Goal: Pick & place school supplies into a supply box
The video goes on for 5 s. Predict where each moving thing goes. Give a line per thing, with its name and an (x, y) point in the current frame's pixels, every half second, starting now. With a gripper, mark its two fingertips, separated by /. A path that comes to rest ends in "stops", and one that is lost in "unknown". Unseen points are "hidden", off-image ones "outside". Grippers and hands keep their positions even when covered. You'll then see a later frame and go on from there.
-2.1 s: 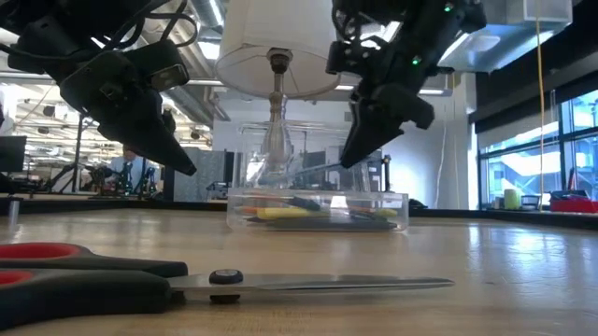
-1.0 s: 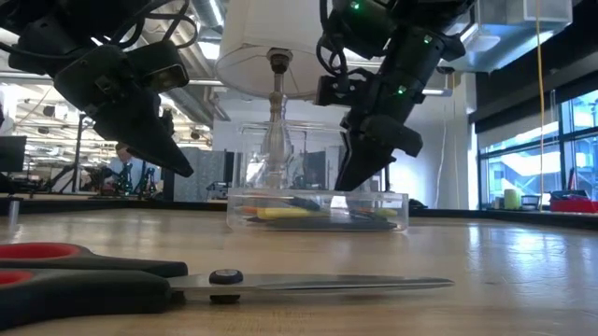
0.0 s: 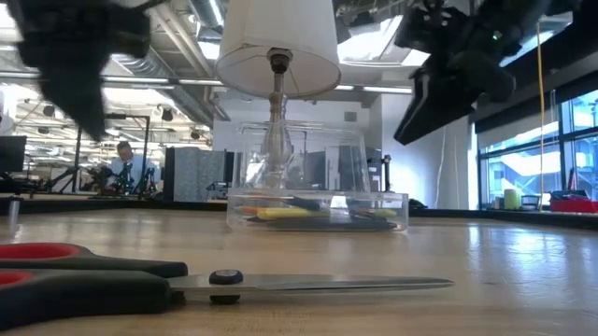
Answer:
yellow pen: hidden hidden hidden hidden hidden hidden hidden hidden (95, 169) (239, 142) (289, 124)
robot's left gripper: (104, 141)/(106, 133) outside outside outside outside outside outside outside (65, 186)/(69, 181) (228, 161)/(230, 158) (263, 143)/(265, 141)
robot's right gripper: (401, 143)/(397, 140) (411, 165)/(406, 159) (406, 161)/(401, 155) (405, 160)/(400, 154) stops

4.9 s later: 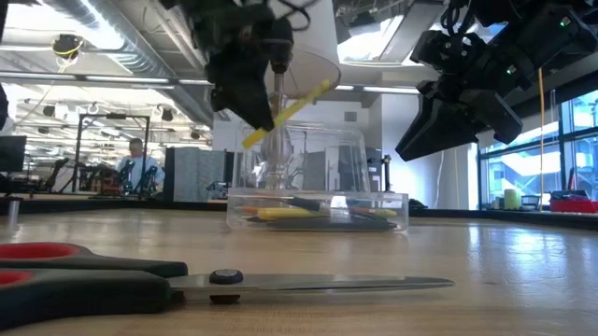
yellow pen: (286, 114) (303, 162) (297, 179) (286, 203) (283, 208) stops
robot's left gripper: (266, 132)/(267, 129) (277, 173)/(278, 172) (267, 193)/(268, 191) (267, 194)/(270, 191) (276, 125)/(278, 121) (222, 105)/(217, 97) (203, 63)/(186, 40) (186, 64)/(137, 3) (73, 156)/outside (26, 251)/outside (24, 286)/outside
robot's right gripper: (402, 158)/(398, 152) (406, 160)/(402, 157) stops

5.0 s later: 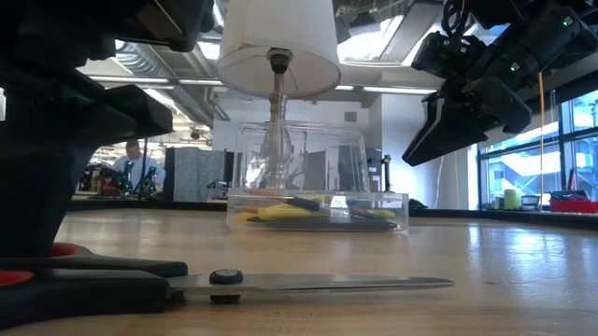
red and black scissors: (192, 283) (194, 279) (245, 132) (298, 146) (304, 180) (307, 199) (305, 200) (297, 199) stops
robot's left gripper: (24, 286)/outside (10, 269)/outside (184, 140)/(179, 137) (253, 147)/(254, 146) (269, 180)/(270, 180) (265, 199)/(267, 200) (262, 200)/(265, 200) (246, 195)/(247, 196) (240, 139)/(242, 140) (201, 118)/(202, 115) (204, 148)/(207, 146)
robot's right gripper: (409, 163)/(405, 160) (409, 163)/(405, 160) (409, 163)/(405, 160) (410, 164)/(406, 161) (411, 165)/(407, 162) (411, 165)/(407, 162) (411, 165)/(407, 162) (411, 165)/(407, 162) (403, 158)/(399, 155) (403, 143)/(399, 143) (392, 169)/(392, 170)

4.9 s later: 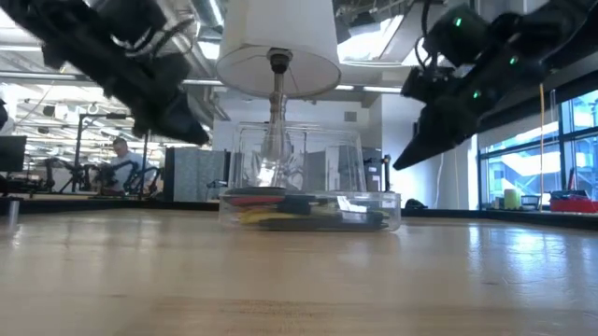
clear plastic supply box with hinged lid: (307, 180) (307, 180) (307, 180) (307, 180) (308, 179) (308, 176) (308, 173) (309, 173) (308, 178) (307, 197) (308, 204)
robot's left gripper: (205, 141)/(208, 139) (211, 155)/(213, 153) (222, 179)/(224, 178) (239, 178)/(240, 177) (246, 172)/(247, 171) (255, 156)/(255, 154) (258, 150)/(258, 148) (259, 130)/(258, 127) (257, 128)/(256, 125) (245, 158)/(245, 155) (252, 176)/(252, 173)
robot's right gripper: (395, 167)/(395, 167) (376, 148)/(377, 151) (378, 151)/(380, 154) (371, 160)/(374, 161) (359, 153)/(361, 154) (351, 139)/(351, 141) (351, 139)/(349, 143) (368, 147)/(361, 153) (377, 144)/(367, 151) (376, 156)/(366, 161) (374, 192)/(364, 195)

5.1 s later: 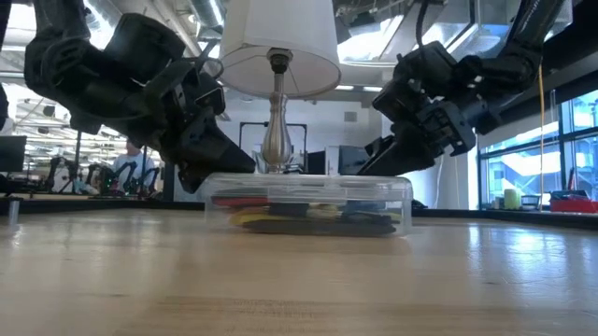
clear plastic supply box with hinged lid: (308, 204) (309, 204) (308, 204) (308, 204) (308, 194) (307, 191) (307, 190) (307, 190) (306, 196) (305, 202) (306, 204)
robot's left gripper: (252, 178)/(252, 175) (252, 178)/(252, 175) (251, 179)/(251, 176) (251, 179)/(251, 176) (256, 147)/(255, 143) (258, 140)/(256, 138) (259, 140)/(257, 137) (269, 139)/(264, 127) (287, 161)/(286, 151) (273, 176)/(273, 169) (269, 195)/(270, 192)
robot's right gripper: (372, 194)/(363, 197) (369, 194)/(360, 196) (364, 184)/(355, 186) (354, 159)/(345, 163) (358, 121)/(348, 127) (363, 123)/(353, 129) (364, 124)/(354, 131) (364, 124)/(354, 131) (365, 125)/(354, 131) (367, 128)/(356, 134) (361, 133)/(352, 137)

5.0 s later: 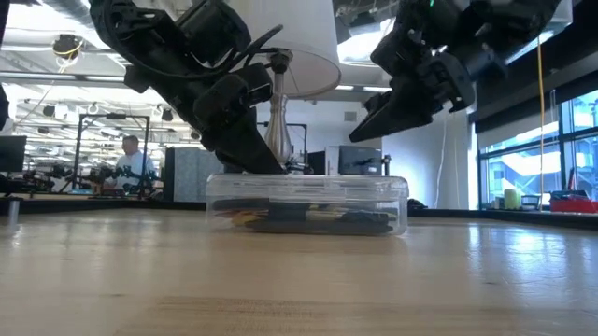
robot's right gripper: (361, 133)/(352, 137) (358, 54)/(345, 65) (320, 142)/(319, 135) (298, 205)/(298, 191) (309, 217)/(311, 203) (299, 228)/(304, 212) (296, 228)/(302, 215) (303, 230)/(304, 228) (305, 199)/(305, 199) (309, 189)/(310, 188) (310, 196)/(310, 196)

